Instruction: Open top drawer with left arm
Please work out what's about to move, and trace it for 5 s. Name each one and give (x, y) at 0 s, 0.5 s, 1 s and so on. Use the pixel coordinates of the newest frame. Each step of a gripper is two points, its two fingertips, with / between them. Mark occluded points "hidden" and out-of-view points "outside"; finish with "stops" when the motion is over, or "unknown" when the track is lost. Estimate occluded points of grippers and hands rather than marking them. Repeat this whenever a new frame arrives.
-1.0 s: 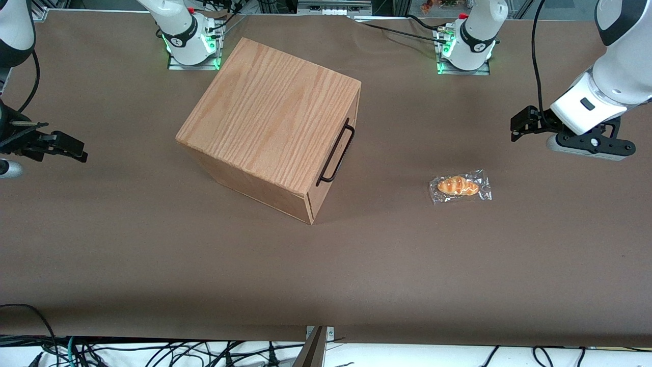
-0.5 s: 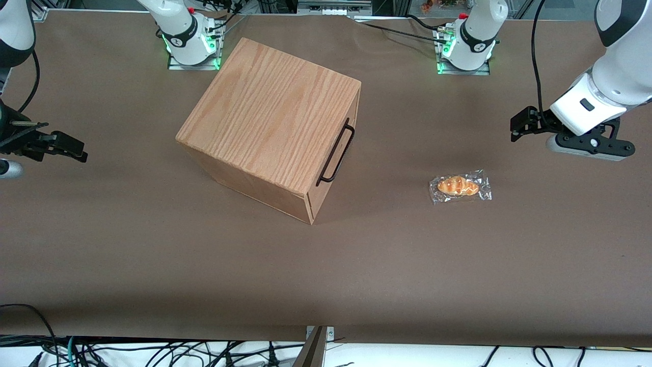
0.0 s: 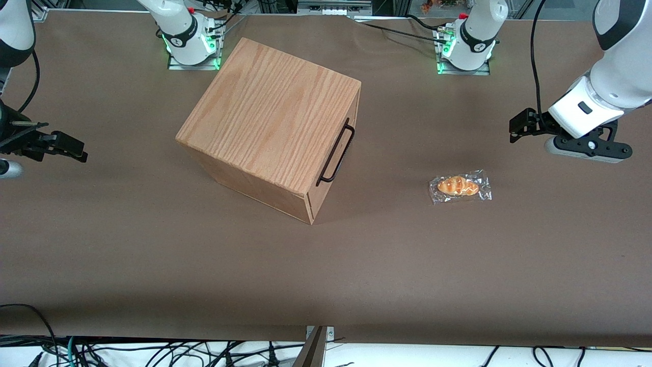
gripper: (516, 132)/(558, 136) (515, 132)/(558, 137) (515, 132)/(558, 137) (513, 126)/(555, 130) (509, 125)/(550, 130) (438, 119)/(473, 132) (378, 135)/(411, 150) (355, 139)/(386, 155) (342, 144)/(370, 160) (342, 145)/(370, 161) (350, 152)/(378, 168)

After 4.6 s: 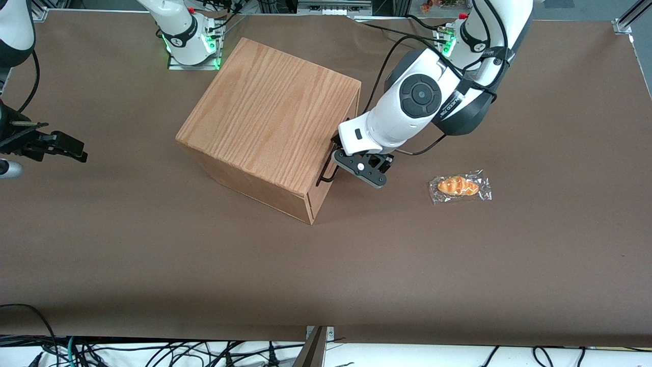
wooden drawer with black handle: (283, 134) (283, 134) (283, 134) (284, 134) (287, 135) (302, 141) (319, 148) (330, 153) (337, 156) stops
gripper: (342, 146)/(371, 161) (349, 152)/(377, 168) (343, 149)/(370, 165) (341, 151)/(367, 167) (343, 154)/(370, 171) (362, 165)/(389, 180) (381, 176)/(409, 188) (390, 178)/(419, 191) (397, 177)/(426, 189) (404, 166)/(434, 179) (444, 145)/(477, 158)

